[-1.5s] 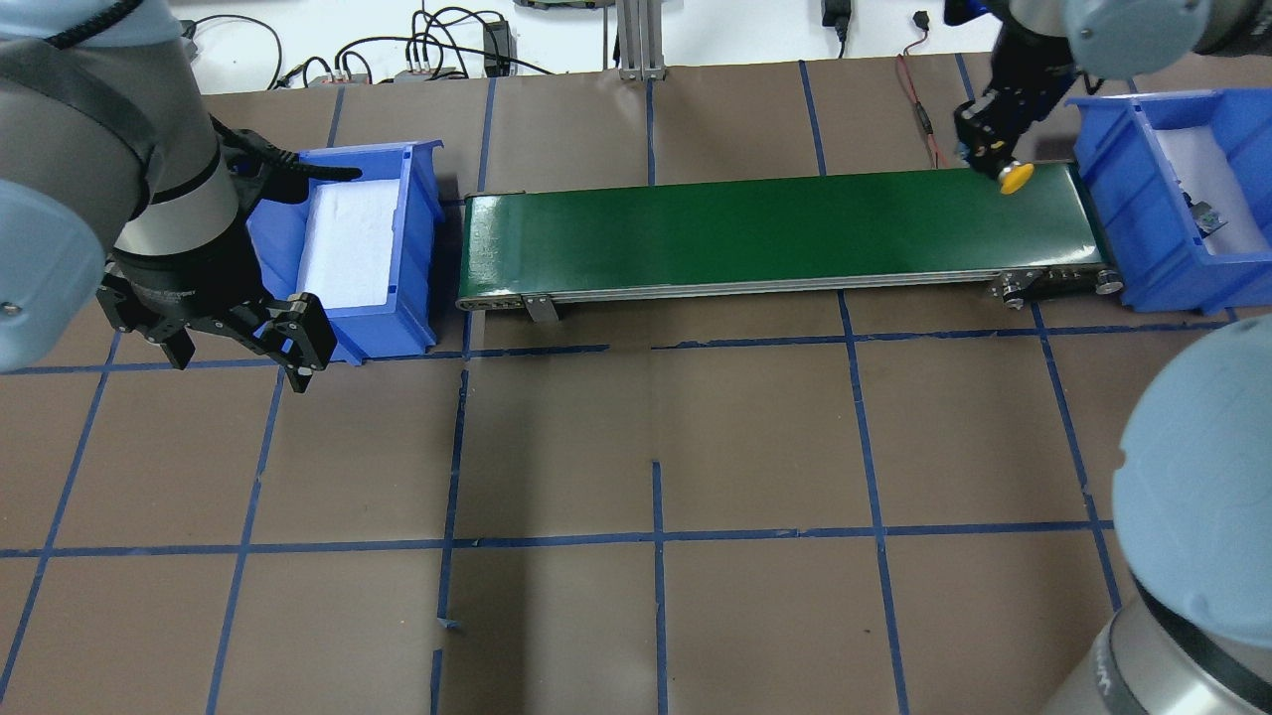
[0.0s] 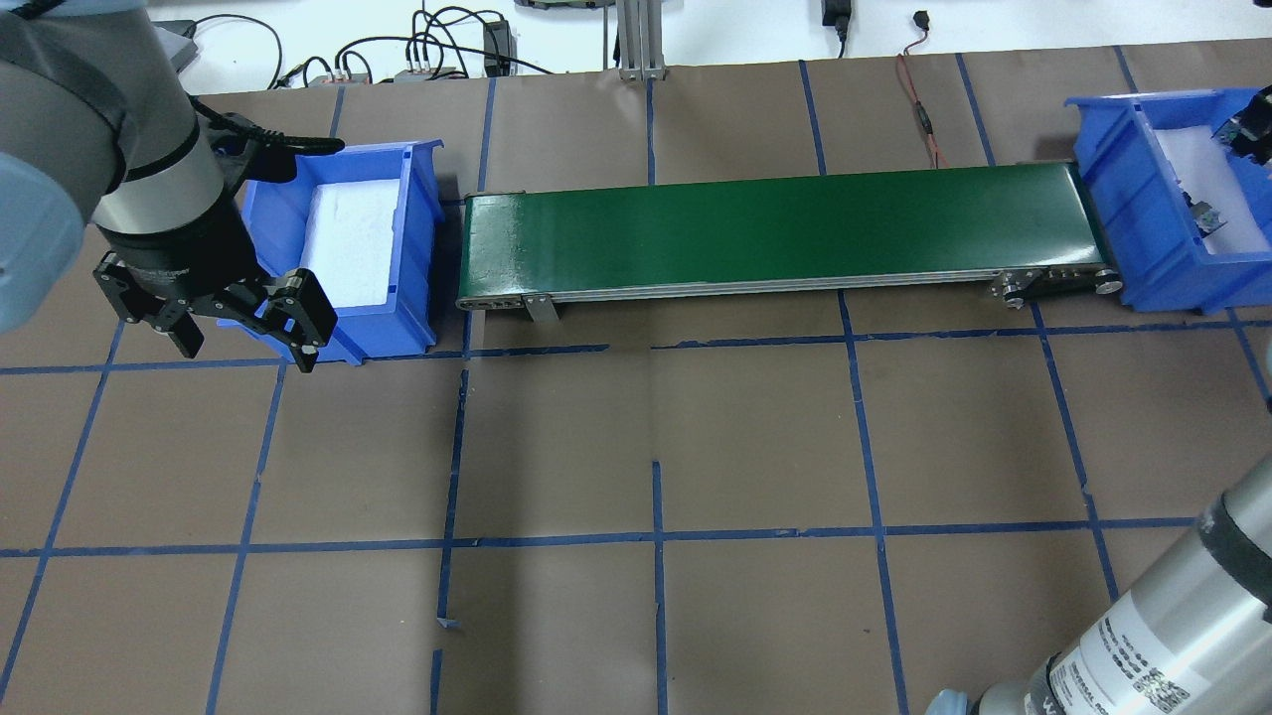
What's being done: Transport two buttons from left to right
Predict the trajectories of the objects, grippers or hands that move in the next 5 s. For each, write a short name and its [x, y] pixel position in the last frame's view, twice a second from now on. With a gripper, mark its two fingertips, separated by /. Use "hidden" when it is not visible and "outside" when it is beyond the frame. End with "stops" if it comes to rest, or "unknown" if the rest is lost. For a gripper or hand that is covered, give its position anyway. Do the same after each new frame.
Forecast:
yellow-capped push button: [1240, 141] [1221, 146] [1202, 150] [1189, 155] [1180, 158] stops
robot's left gripper: [204, 351]/[309, 365] [220, 353]/[325, 357] [257, 351]/[359, 346] [238, 342]/[340, 346] [226, 320]/[328, 326] [232, 304]/[333, 309] [254, 291]/[352, 292] stops
robot's right gripper: [1244, 148]/[1265, 137] [1206, 145]/[1225, 136] [1177, 147]/[1195, 137] [1166, 153]/[1183, 144] [1147, 158]/[1190, 136] [1161, 145]/[1210, 119] [1192, 113]/[1245, 85] [1152, 72]/[1210, 40] [1023, 43]/[1087, 16] [877, 42]/[951, 24] [821, 87]/[904, 75]

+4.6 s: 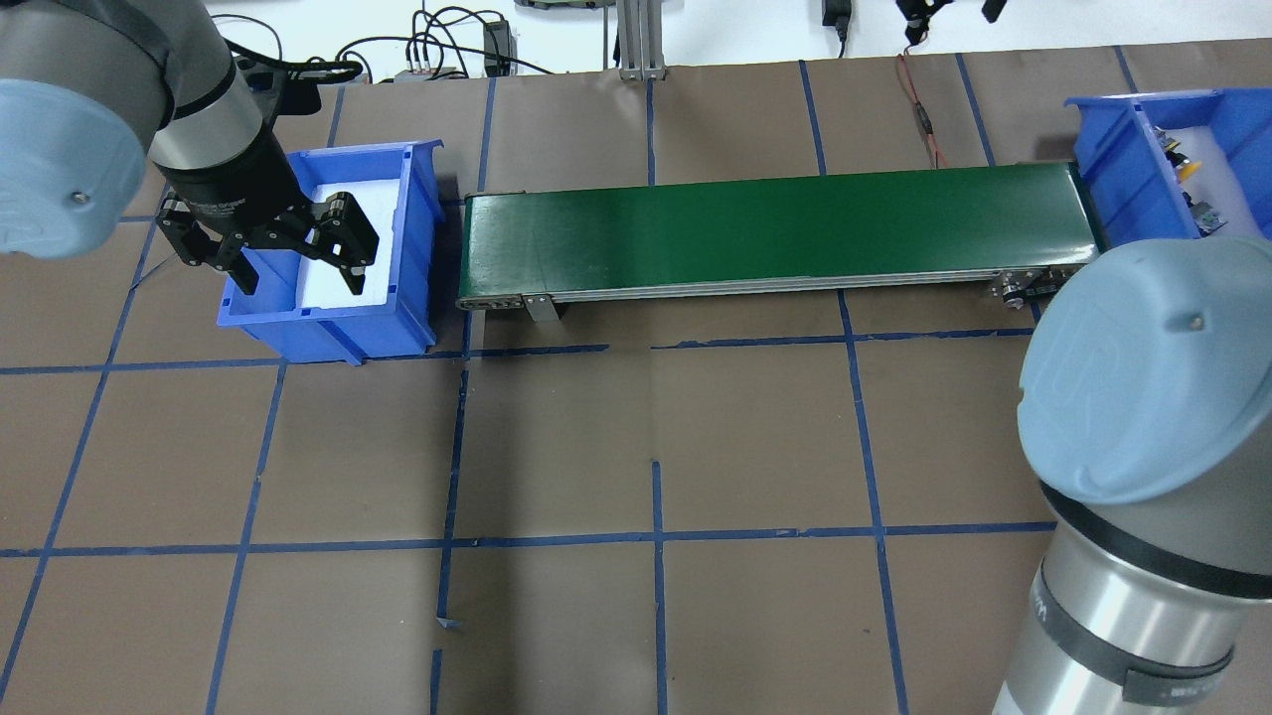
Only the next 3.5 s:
robot's right gripper: [848, 46]/[925, 31] [829, 111]/[915, 98] [869, 189]/[970, 174] [893, 248]/[1002, 233] [897, 249]/[1006, 234] [907, 223]/[1016, 209] [905, 213]/[1013, 199] [910, 214]/[1019, 198]

